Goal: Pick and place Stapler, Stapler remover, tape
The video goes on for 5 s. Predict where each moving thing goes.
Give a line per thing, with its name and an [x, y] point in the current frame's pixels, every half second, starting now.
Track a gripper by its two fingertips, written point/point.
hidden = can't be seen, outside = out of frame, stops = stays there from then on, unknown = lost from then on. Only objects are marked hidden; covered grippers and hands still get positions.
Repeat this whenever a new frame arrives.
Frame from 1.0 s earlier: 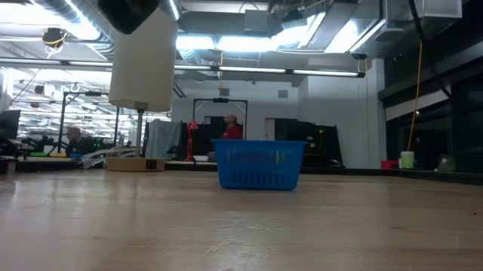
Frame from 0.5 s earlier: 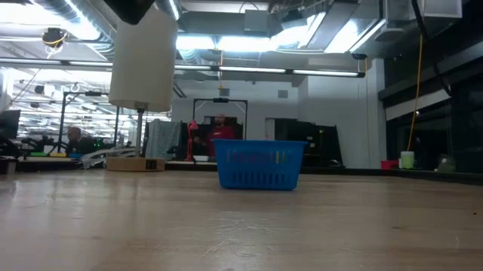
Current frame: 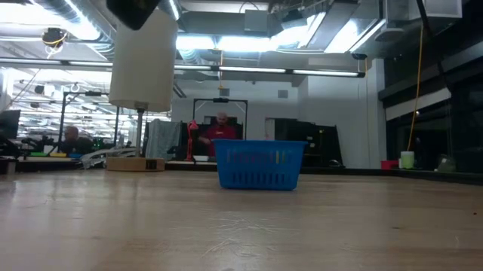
small pink stapler: hidden hidden hidden hidden [207, 46] [226, 89] [242, 112] [248, 116] hidden hidden hidden
robot's left gripper: outside outside outside outside [182, 17]/outside outside outside outside outside [129, 12]/outside [112, 26]/[99, 8]
robot's right gripper: outside outside outside outside [205, 11]/[209, 17] [230, 81]/[232, 83] [250, 108]/[252, 108] [250, 109]/[254, 110] [248, 106]/[252, 110] [258, 72]/[258, 81] [247, 8]/[246, 20]

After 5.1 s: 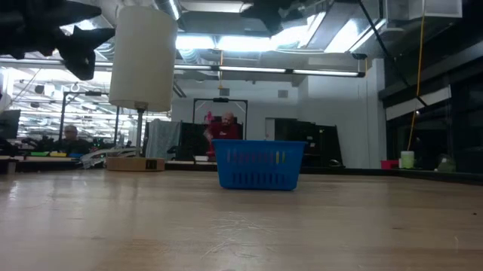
robot's left gripper: [113, 30]/[100, 12] [117, 42]/[105, 28] [124, 61]/[117, 49] stops
robot's right gripper: outside/[242, 12] outside outside outside [412, 27]/[390, 51] [404, 43]/[384, 60] [384, 74]/[374, 86] [385, 70]/[375, 83] stops

